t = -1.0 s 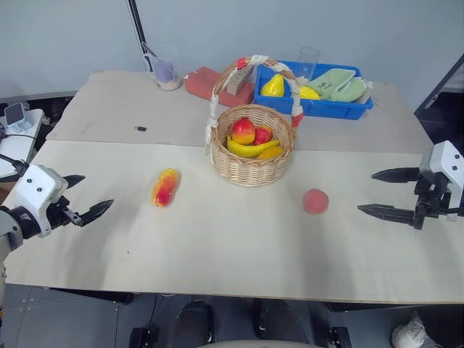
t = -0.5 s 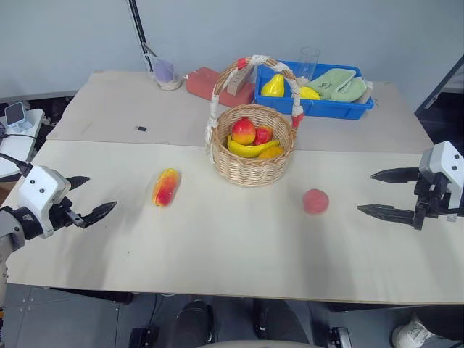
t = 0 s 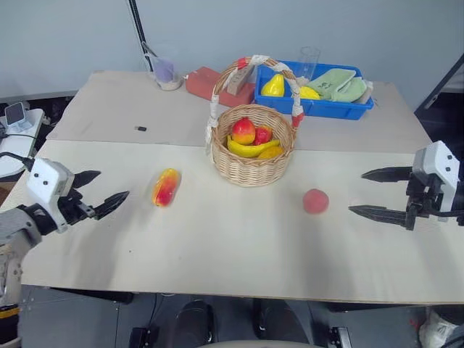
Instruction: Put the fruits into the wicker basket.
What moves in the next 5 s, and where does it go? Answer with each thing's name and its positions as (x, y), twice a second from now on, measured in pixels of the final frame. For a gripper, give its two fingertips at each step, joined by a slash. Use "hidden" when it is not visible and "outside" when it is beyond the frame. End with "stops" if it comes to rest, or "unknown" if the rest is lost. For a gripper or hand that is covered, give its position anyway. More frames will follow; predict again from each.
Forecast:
red-yellow mango: (166, 187) (167, 187) (170, 185) (175, 169) (239, 136) (240, 140) (236, 151) (236, 153) stops
pink peach: (315, 202) (315, 202) (315, 202) (315, 202) (315, 202) (317, 202) (318, 202) (303, 189) (278, 169) (253, 149) (241, 141)
left gripper: (101, 172)/(130, 191) (139, 173)/(167, 183) (157, 183)/(181, 191) (164, 169)/(184, 177) (227, 134)/(241, 148) (239, 124)/(258, 141) (238, 166)/(240, 203) (226, 171)/(226, 213) (213, 162)/(217, 203) (200, 152)/(209, 193) (198, 140)/(212, 180)
right gripper: (361, 175)/(348, 207) (312, 160)/(305, 201) (286, 149)/(283, 195) (292, 150)/(288, 197) (310, 150)/(300, 195) (322, 152)/(307, 194) (329, 174)/(309, 202) (315, 171)/(293, 193) (287, 154)/(267, 175) (260, 137)/(241, 158) (263, 124)/(242, 148)

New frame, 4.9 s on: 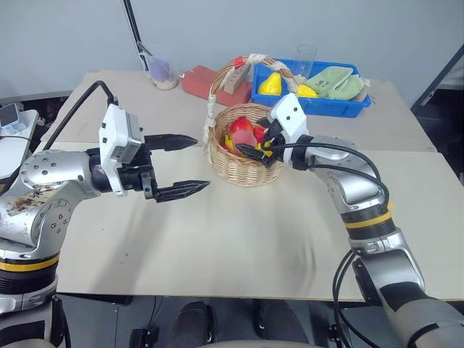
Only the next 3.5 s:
red-yellow mango: (233, 153) (233, 153) (233, 153) (258, 147) (284, 142) (302, 138) (305, 143) (309, 147)
pink peach: (244, 143) (229, 136) (229, 136) (256, 128) (283, 120) (305, 119) (309, 124) (313, 129)
wicker basket: (250, 136) (250, 136) (250, 136) (279, 132) (308, 129) (329, 129) (332, 134) (336, 139)
left gripper: (198, 141)/(211, 182) (199, 133)/(215, 173) (210, 133)/(223, 175) (217, 129)/(230, 171) (224, 125)/(238, 167) (204, 135)/(220, 172) (165, 151)/(183, 184) (125, 168)/(146, 196)
right gripper: (256, 122)/(236, 146) (291, 131)/(267, 159) (304, 101)/(280, 115) (328, 109)/(312, 116) (352, 117)/(345, 118) (368, 129)/(361, 135) (368, 145)/(355, 164) (368, 162)/(349, 193)

